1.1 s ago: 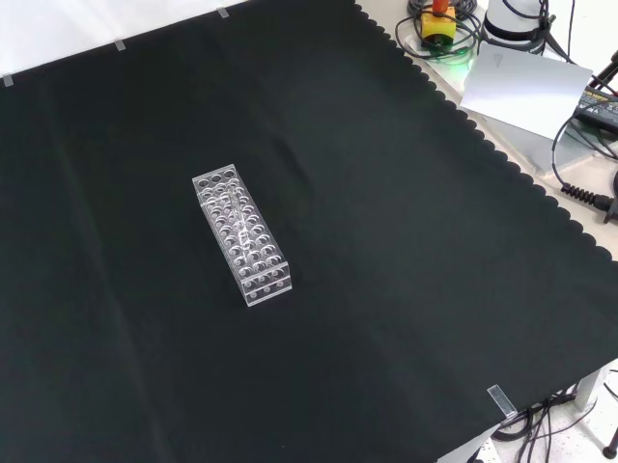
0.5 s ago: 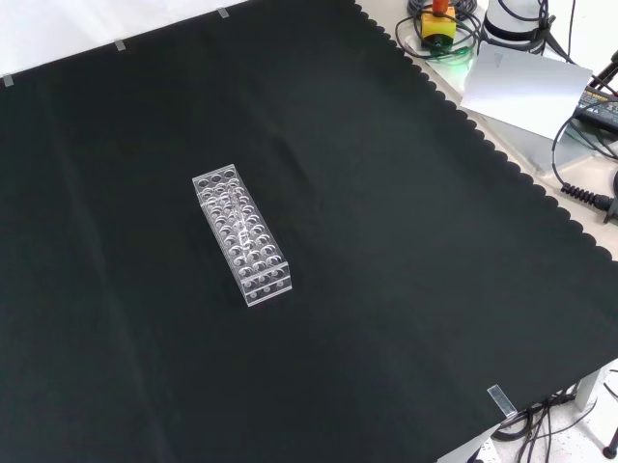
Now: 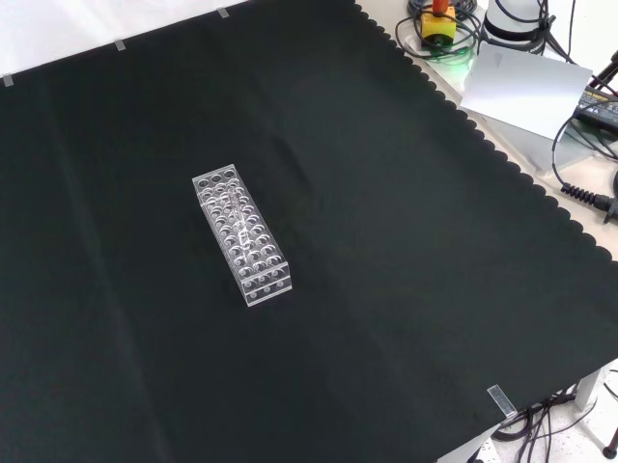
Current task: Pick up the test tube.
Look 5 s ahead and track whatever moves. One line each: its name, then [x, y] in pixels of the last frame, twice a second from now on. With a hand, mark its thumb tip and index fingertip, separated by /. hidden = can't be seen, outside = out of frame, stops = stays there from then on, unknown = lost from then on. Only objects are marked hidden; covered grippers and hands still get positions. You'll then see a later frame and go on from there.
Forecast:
white and black robot hand: outside outside [279, 37]/[202, 28] [260, 80]/[184, 81] [251, 117]/[182, 122] [252, 145]/[188, 154] [257, 163]/[196, 173] [260, 176]/[203, 188] [264, 190]/[210, 202] [264, 192]/[214, 204] [263, 195]/[217, 207]

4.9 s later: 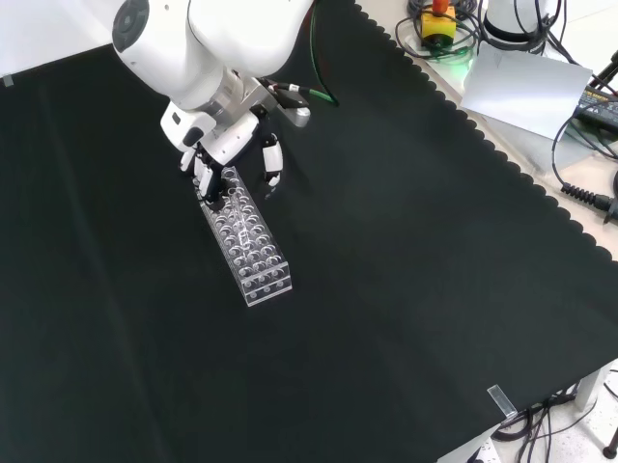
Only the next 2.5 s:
clear test tube: [240, 228] [240, 228] [240, 227] [238, 225] [232, 210] [223, 188]
white and black robot hand: [265, 194]/[216, 205] [259, 201]/[220, 211] [252, 207]/[223, 215] [245, 206]/[221, 211] [238, 193]/[216, 196] [231, 172]/[209, 174]

